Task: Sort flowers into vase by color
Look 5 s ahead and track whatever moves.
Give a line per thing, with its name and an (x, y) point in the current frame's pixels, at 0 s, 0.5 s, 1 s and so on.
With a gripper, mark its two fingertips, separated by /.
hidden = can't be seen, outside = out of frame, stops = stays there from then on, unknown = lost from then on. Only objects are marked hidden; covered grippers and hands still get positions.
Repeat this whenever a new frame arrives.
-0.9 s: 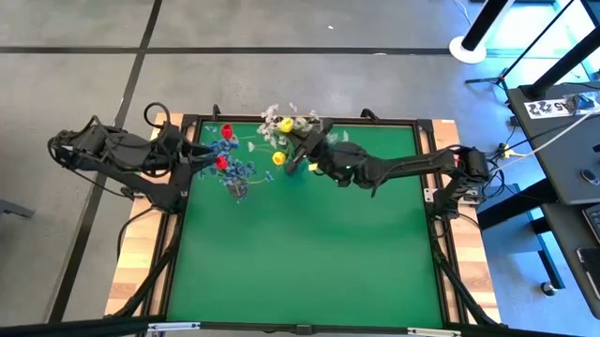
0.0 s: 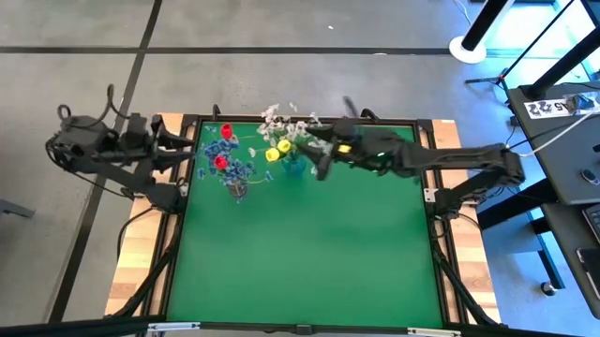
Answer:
robot's left gripper: (196, 145)/(195, 156) (199, 181)/(193, 193) (189, 200)/(180, 211) (209, 206)/(201, 216) (226, 209)/(220, 218) (233, 193)/(230, 203) (238, 186)/(237, 196) stops
robot's right gripper: (295, 143)/(304, 130) (329, 156)/(331, 145) (361, 152)/(361, 152) (362, 166)/(363, 165) (369, 178)/(369, 177) (368, 184)/(368, 182) (360, 199)/(360, 198) (367, 208)/(367, 207) (373, 200)/(373, 198) (375, 213)/(374, 211) (375, 194)/(375, 192)

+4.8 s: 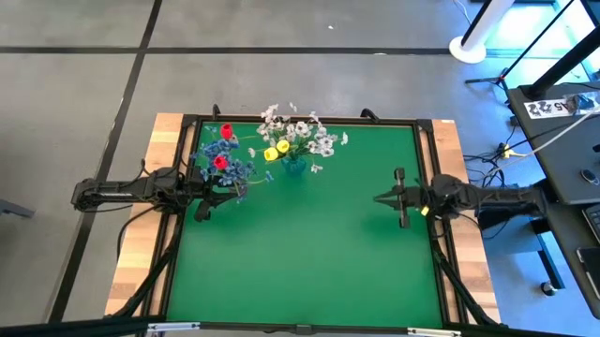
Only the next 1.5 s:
robot's right gripper: (373, 201)/(373, 199) (376, 189)/(376, 187) (375, 184)/(375, 183) (378, 180)/(379, 178)

